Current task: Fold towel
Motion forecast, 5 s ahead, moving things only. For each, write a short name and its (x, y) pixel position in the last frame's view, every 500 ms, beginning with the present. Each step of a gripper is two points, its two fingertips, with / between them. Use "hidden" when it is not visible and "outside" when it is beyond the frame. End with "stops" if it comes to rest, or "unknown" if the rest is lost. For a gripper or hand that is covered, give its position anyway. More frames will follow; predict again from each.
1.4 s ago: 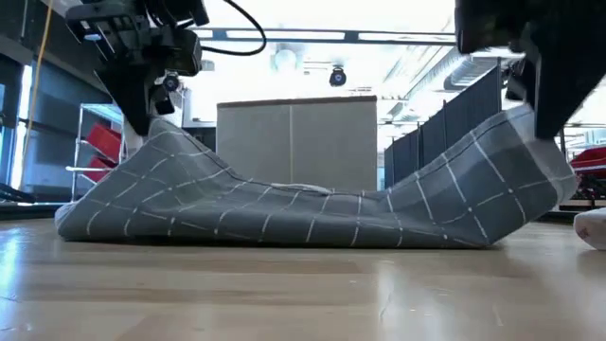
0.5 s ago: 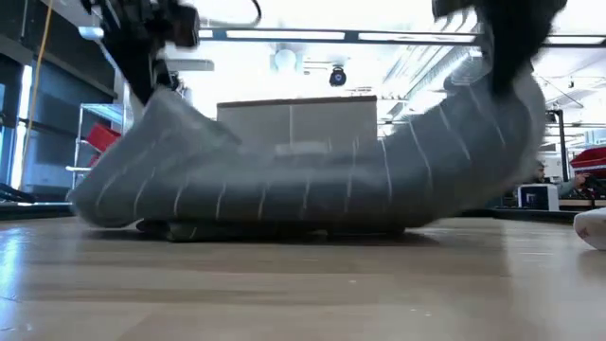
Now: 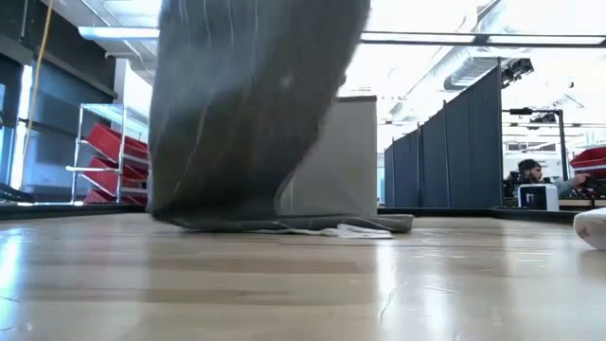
grey checked towel: (258, 104) (249, 98) (241, 92) (232, 85) (267, 123) (303, 161) (303, 172) (304, 182) (308, 189) (303, 186) (288, 170)
left gripper: outside outside outside outside outside outside outside outside (167, 19)/(171, 17) (200, 9)/(204, 8) outside

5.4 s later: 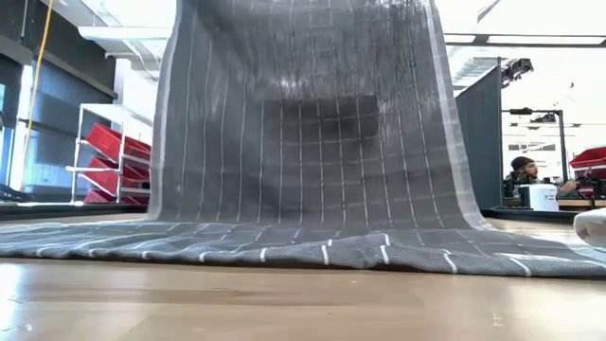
grey checked towel: (305, 170) (316, 173) (324, 179) (331, 186) (328, 201) (320, 206) (314, 214) (316, 237) (317, 242) stops
left gripper: outside outside (163, 59)/(167, 56) (154, 72)/(160, 70) (115, 73)/(121, 70) (62, 104)/(67, 102) (34, 128)/(40, 126) (10, 128)/(27, 140) (168, 164)/(176, 165) (163, 174)/(169, 171) (159, 178)/(165, 175)
right gripper: outside outside outside (492, 54)/(486, 51) (522, 89)/(516, 87) (572, 106)/(566, 102) outside outside (486, 156)/(480, 153) (467, 164)/(462, 161) (454, 207)/(449, 205)

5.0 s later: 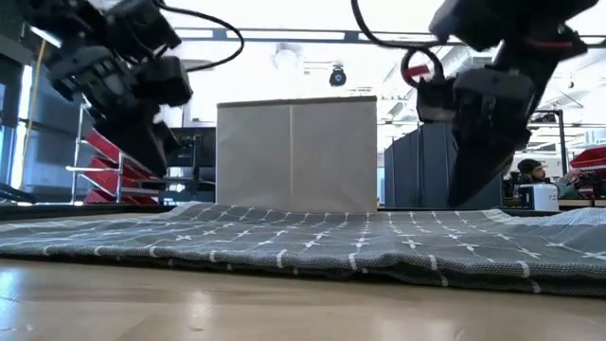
grey checked towel: (317, 242) (308, 242) (289, 241) (289, 241) (289, 241) (289, 240) (289, 239) (289, 235) (289, 229) (289, 222) (292, 212)
left gripper: (159, 178)/(165, 175) (115, 225)/(124, 224) (115, 189)/(120, 188) (126, 150)/(133, 147) (135, 151)/(142, 149) (144, 159)/(151, 157) (154, 168)/(159, 166) (155, 175)/(160, 173) (150, 180)/(156, 179) (146, 185)/(151, 184) (145, 174)/(150, 173)
right gripper: (454, 207)/(449, 205) (442, 227)/(437, 224) (408, 206)/(403, 202) (434, 173)/(429, 170) (422, 204)/(417, 200) (422, 213)/(416, 209) (422, 222)/(416, 219) (421, 217)/(415, 214) (420, 202)/(415, 199) (420, 188)/(415, 184) (422, 165)/(417, 161)

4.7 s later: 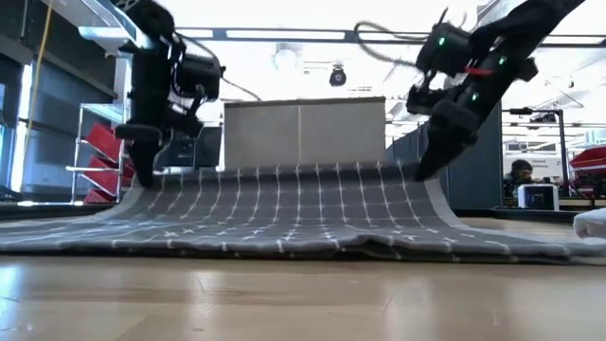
grey checked towel: (289, 220) (294, 206) (299, 193) (301, 186) (317, 176) (312, 172) (311, 191) (316, 202) (316, 215) (312, 223) (313, 222)
left gripper: (144, 188)/(150, 187) (145, 165)/(151, 164) (146, 143)/(152, 142) (147, 134)/(152, 133) (158, 113)/(164, 111) (151, 97)/(156, 95) (127, 157)/(134, 155) (108, 182)/(115, 181) (80, 186)/(93, 187) (75, 174)/(96, 180) (138, 208)/(146, 207)
right gripper: (419, 182)/(415, 178) (423, 154)/(419, 150) (427, 126)/(423, 122) (429, 112)/(424, 108) (412, 66)/(408, 63) (466, 107)/(461, 103) (476, 144)/(472, 140) (523, 166)/(517, 162) (559, 187)/(547, 187) (571, 183)/(551, 187) (503, 214)/(496, 210)

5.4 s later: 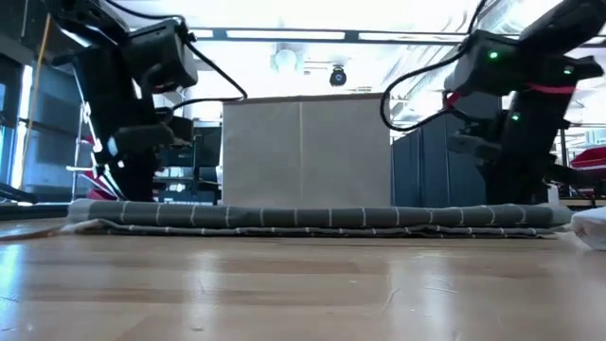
grey checked towel: (317, 220) (317, 220) (317, 220) (341, 218) (365, 201) (303, 197) (270, 195) (244, 208) (237, 213) (237, 213) (267, 221)
left gripper: (136, 216)/(145, 214) (112, 217)/(120, 215) (88, 217)/(96, 215) (65, 224)/(73, 223) (131, 227)/(137, 225) (149, 224)/(156, 222) (149, 224)/(156, 222) (147, 222)/(154, 220) (166, 143)/(171, 141) (168, 198)/(173, 196) (133, 193)/(141, 192)
right gripper: (509, 218)/(498, 214) (504, 215)/(495, 212) (499, 212)/(491, 209) (501, 197)/(495, 194) (442, 131)/(438, 125) (301, 93)/(297, 87) (240, 102)/(235, 96) (238, 132)/(221, 107) (346, 99)/(332, 84) (311, 173)/(305, 170) (374, 205)/(366, 202)

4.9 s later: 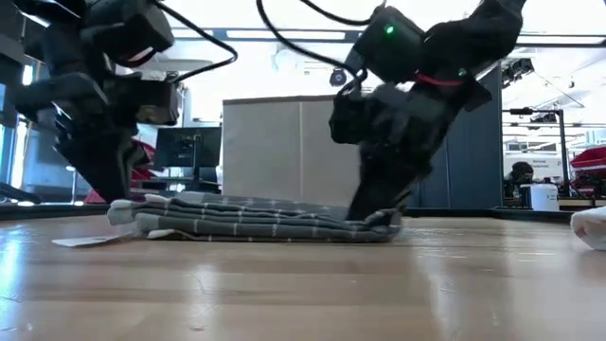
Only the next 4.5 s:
grey checked towel: (256, 220) (314, 227) (314, 227) (314, 227) (314, 227) (333, 214) (425, 153) (517, 92) (573, 55) hidden
left gripper: (118, 210)/(127, 208) (193, 126)/(198, 124) (264, 152)/(270, 149) (227, 143)/(233, 140) (189, 133)/(195, 130) (161, 126)/(167, 125) (169, 134)/(175, 132) (177, 141)/(184, 139) (185, 143)/(192, 141) (194, 138)/(200, 136)
right gripper: (355, 225)/(347, 222) (448, 125)/(442, 122) (458, 54)/(453, 50) (412, 114)/(406, 108) (366, 173)/(360, 167) (329, 221)/(323, 213) outside outside outside outside

